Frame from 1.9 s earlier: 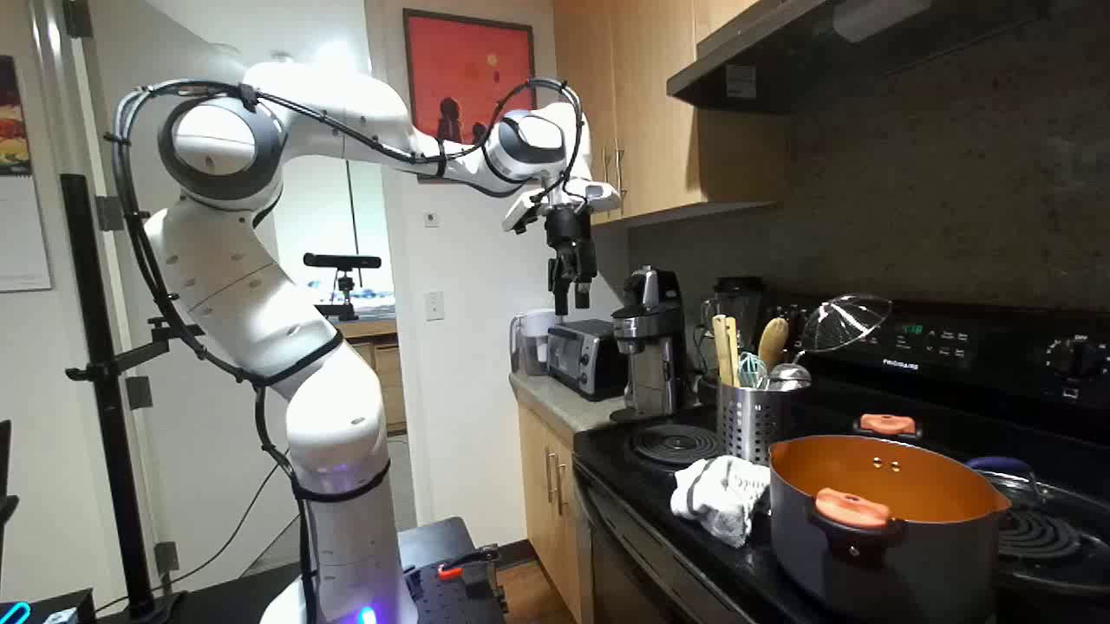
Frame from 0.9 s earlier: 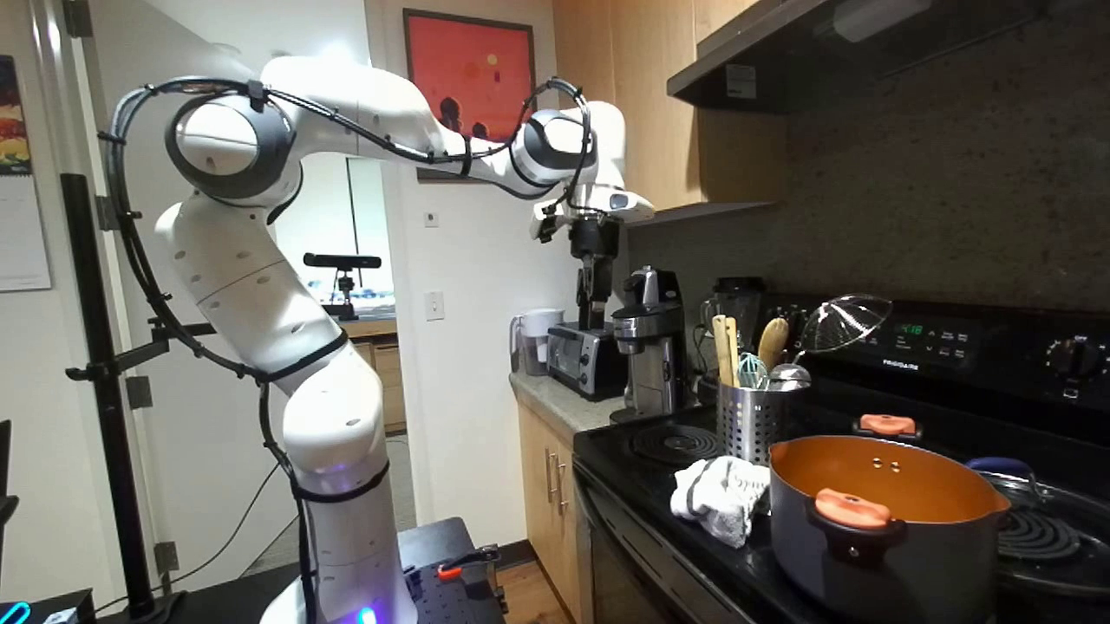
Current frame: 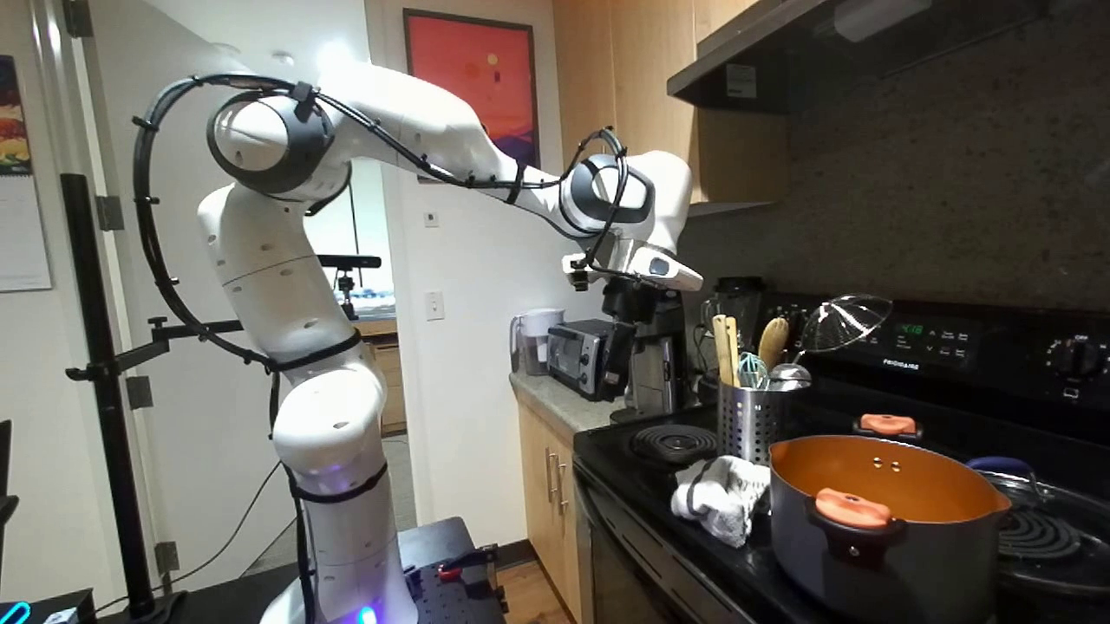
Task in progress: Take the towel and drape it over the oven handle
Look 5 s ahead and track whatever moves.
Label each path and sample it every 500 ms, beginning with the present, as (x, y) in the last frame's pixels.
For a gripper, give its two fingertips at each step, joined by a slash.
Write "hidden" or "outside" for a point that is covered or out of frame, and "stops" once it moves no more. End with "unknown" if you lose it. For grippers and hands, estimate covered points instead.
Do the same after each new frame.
gripper: (609, 400)/(605, 392) (643, 415)/(641, 404) (693, 459)/(681, 447) (704, 460)/(688, 447) (726, 460)/(697, 448) (730, 462)/(687, 453) (723, 469)/(673, 459) (726, 489)/(673, 477) (724, 489)/(693, 483) (716, 487)/(712, 486) (707, 454)/(703, 453)

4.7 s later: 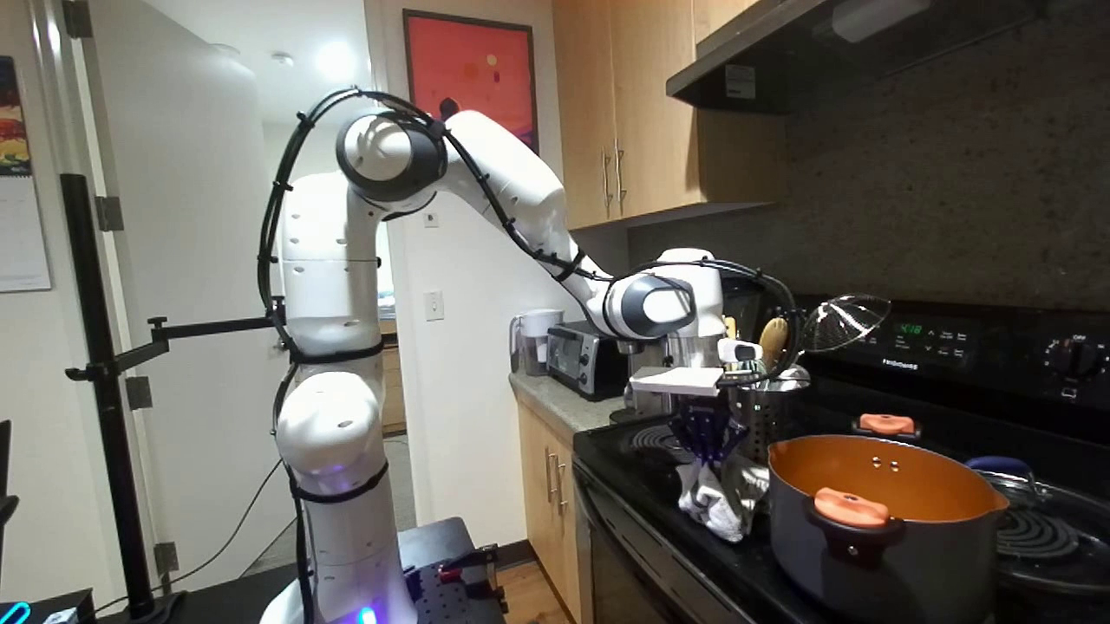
white towel with dark stripe: (721, 492) (710, 471) (699, 450) (687, 428) (663, 411) (640, 432) (625, 467) (620, 498) (633, 512) (651, 522) (657, 539)
gripper: (716, 481)/(713, 480) (701, 436)/(698, 436) (683, 391)/(680, 391) (664, 362)/(662, 362) (645, 334)/(642, 334) (612, 355)/(610, 355) (600, 396)/(598, 395) (597, 431)/(595, 430) (612, 440)/(611, 440) (634, 444)/(632, 443) (636, 478)/(634, 476)

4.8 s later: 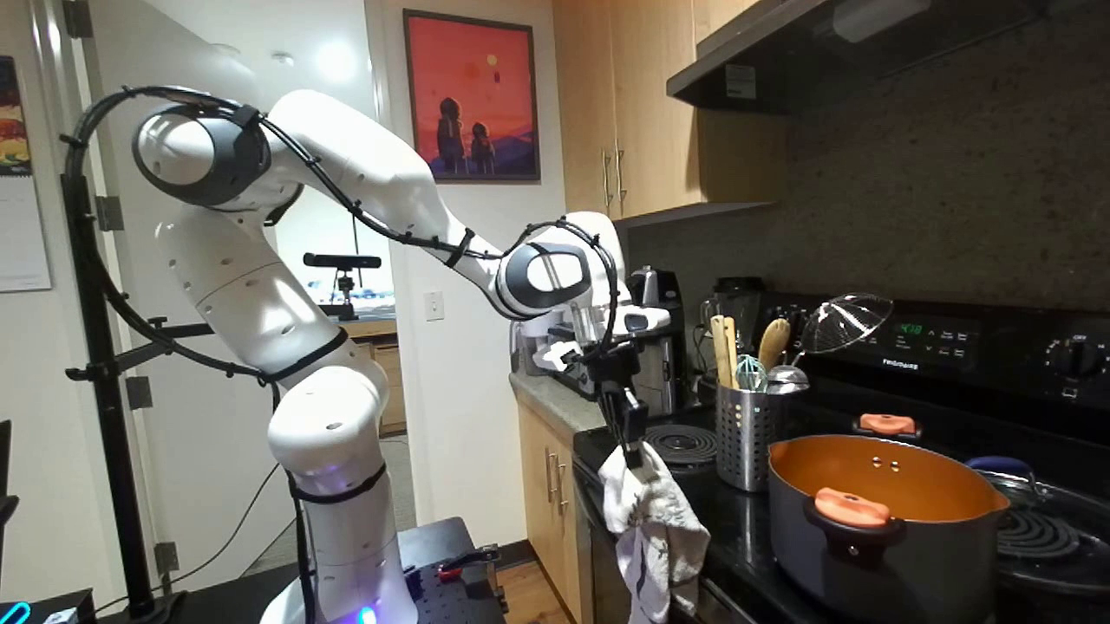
white towel with dark stripe: (656, 534) (658, 547) (661, 560) (663, 570) (663, 573) (662, 578) (661, 588) (660, 597) stops
gripper: (636, 464)/(634, 463) (634, 489)/(632, 488) (646, 502)/(644, 500) (656, 513)/(654, 512) (659, 519)/(657, 517) (661, 524)/(659, 523) (673, 528)/(658, 516) (682, 523)/(653, 503) (687, 494)/(658, 478) (678, 426)/(650, 418) (655, 385)/(627, 380)

